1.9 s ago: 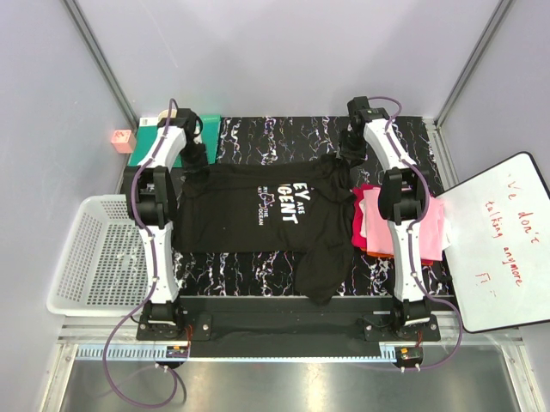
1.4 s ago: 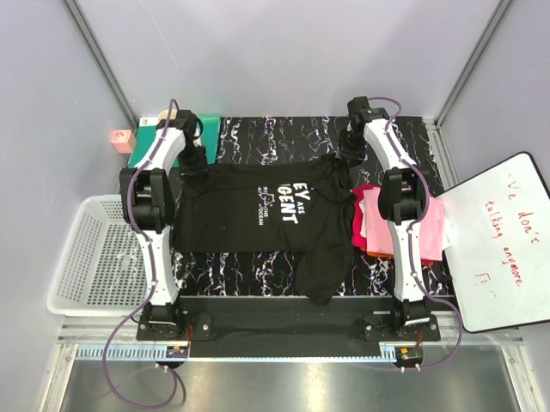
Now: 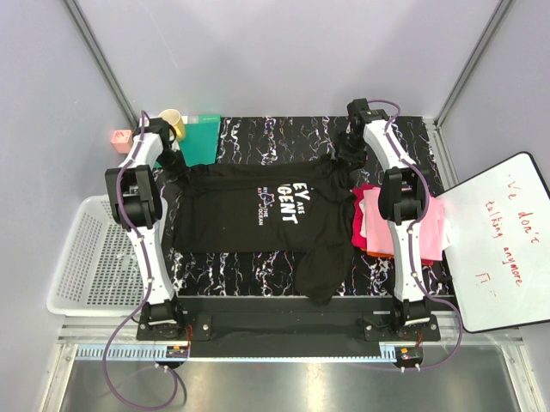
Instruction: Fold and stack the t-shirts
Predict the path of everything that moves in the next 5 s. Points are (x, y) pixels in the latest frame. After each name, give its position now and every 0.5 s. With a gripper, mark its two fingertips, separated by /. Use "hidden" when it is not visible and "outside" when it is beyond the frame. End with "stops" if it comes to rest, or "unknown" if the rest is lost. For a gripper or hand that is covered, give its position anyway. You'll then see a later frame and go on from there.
robot's left gripper: (190, 187)/(190, 187) (186, 180)/(186, 180) (183, 215)/(186, 214) (167, 203)/(194, 197) (181, 188)/(207, 183) (189, 194)/(215, 190) (191, 194)/(217, 190) (189, 199)/(215, 196) (188, 202)/(214, 198) (186, 197)/(212, 194) (186, 182)/(212, 179)
robot's right gripper: (332, 167)/(349, 171) (331, 167)/(350, 171) (329, 165)/(351, 170) (328, 153)/(352, 160) (323, 187)/(347, 188) (327, 191)/(349, 189) (339, 199)/(341, 198) (339, 185)/(339, 185) (340, 205)/(340, 205) (329, 207)/(356, 205) (335, 180)/(359, 181)

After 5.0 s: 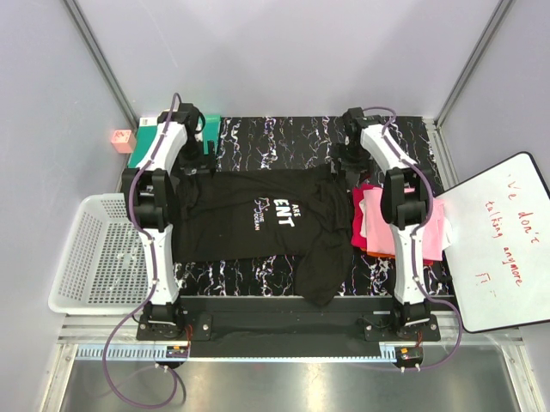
black t-shirt with white lettering: (270, 221) (270, 221) (270, 219) (271, 210) stops
robot's left gripper: (186, 181)/(212, 178) (199, 188)/(199, 188) (194, 181)/(194, 181) (194, 174)/(194, 174) (190, 175)/(214, 168) (185, 166)/(214, 159) (188, 233)/(217, 226) (187, 259)/(216, 252) (185, 255)/(214, 247) (183, 250)/(211, 243) (180, 252)/(207, 246)
robot's right gripper: (335, 181)/(359, 182) (336, 178)/(338, 178) (336, 176)/(336, 176) (339, 165)/(339, 165) (341, 166)/(341, 166) (335, 148)/(359, 152) (341, 202)/(365, 204) (340, 254)/(360, 258) (331, 266)/(349, 274) (329, 277)/(344, 284) (334, 283)/(334, 283)

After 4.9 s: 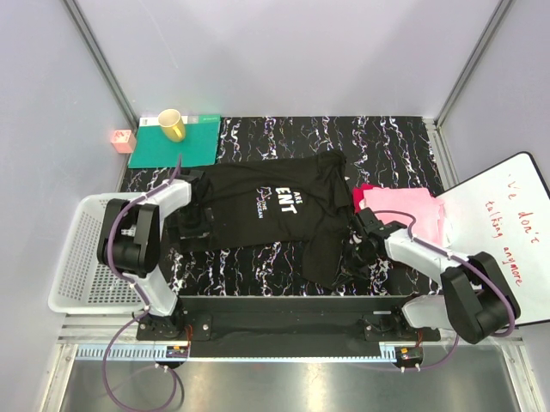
black t-shirt with white lettering: (271, 209) (266, 209) (264, 203) (265, 190) (261, 186) stops
robot's left gripper: (180, 252)/(207, 247) (193, 248)/(193, 248) (195, 228)/(195, 228) (194, 187)/(194, 187) (178, 182)/(193, 179) (170, 187)/(197, 182) (172, 177)/(200, 173) (181, 190)/(208, 187) stops
robot's right gripper: (333, 283)/(335, 284) (329, 268)/(330, 269) (331, 247)/(331, 247) (332, 203)/(332, 203) (325, 167)/(325, 167) (317, 151)/(320, 151) (317, 149)/(334, 151) (320, 187)/(320, 187) (313, 184)/(313, 184) (300, 156)/(300, 156) (308, 164)/(308, 164)

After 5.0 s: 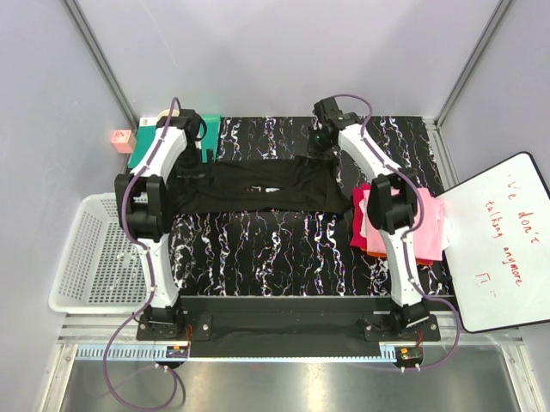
black t-shirt with white lettering: (260, 185) (260, 185) (260, 185) (263, 180) (263, 193) (268, 199) (269, 200) (268, 202) (266, 208) (273, 216) (274, 218)
robot's left gripper: (181, 190)/(209, 187) (199, 185)/(224, 183) (210, 184)/(210, 184) (206, 195)/(206, 195) (239, 224)/(239, 224) (252, 219)/(252, 219) (222, 229)/(222, 229) (233, 242)/(233, 242) (231, 262)/(231, 262) (255, 271)/(255, 271) (263, 189)/(263, 189)
robot's right gripper: (308, 164)/(308, 164) (318, 198)/(318, 198) (318, 206)/(318, 206) (323, 188)/(323, 188) (321, 163)/(321, 163) (317, 155)/(317, 155) (316, 153)/(316, 153) (290, 210)/(308, 213) (291, 198)/(312, 201) (299, 196)/(321, 198) (309, 160)/(331, 167)

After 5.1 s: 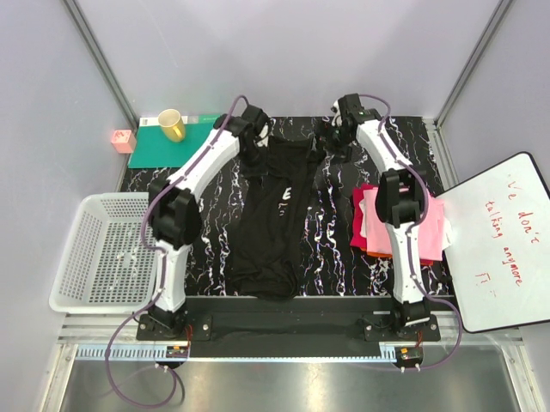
black t-shirt with white lettering: (274, 218) (274, 218) (274, 218) (274, 215) (276, 206) stops
robot's left gripper: (263, 186)/(263, 186) (240, 174)/(265, 168) (246, 159)/(266, 147) (251, 164)/(269, 150) (250, 153)/(267, 138) (254, 192)/(272, 178) (275, 247)/(296, 239) (286, 254)/(308, 248) (302, 248)/(305, 247) (283, 238)/(307, 237) (283, 244)/(307, 249)
robot's right gripper: (308, 157)/(329, 164) (303, 157)/(324, 165) (305, 160)/(325, 168) (310, 162)/(313, 163) (303, 148)/(312, 152) (307, 136)/(325, 142) (323, 188)/(341, 194) (327, 197)/(347, 204) (330, 201)/(351, 206) (330, 201)/(352, 205) (335, 202)/(358, 205)

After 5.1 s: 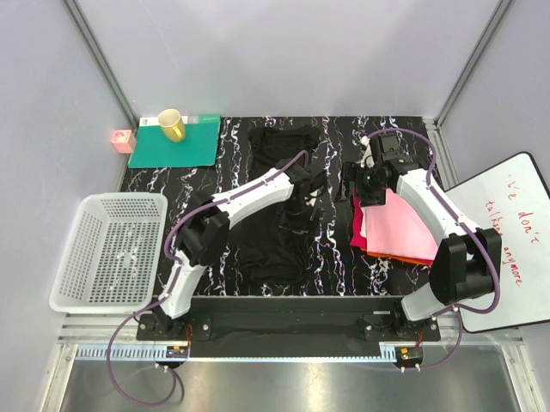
robot's left gripper: (284, 244)/(308, 249) (284, 247)/(306, 253) (293, 250)/(293, 250) (277, 252)/(277, 252) (251, 275)/(273, 280) (243, 256)/(274, 259) (236, 269)/(262, 260) (236, 272)/(261, 261) (226, 274)/(251, 263) (234, 278)/(242, 275) (239, 277)/(239, 277)
robot's right gripper: (337, 201)/(360, 205) (356, 196)/(380, 201) (357, 198)/(382, 204) (355, 198)/(380, 204) (352, 200)/(376, 205) (330, 207)/(350, 212) (307, 249)/(326, 253) (287, 260)/(307, 269) (278, 268)/(298, 278) (283, 276)/(293, 281) (287, 277)/(287, 277)

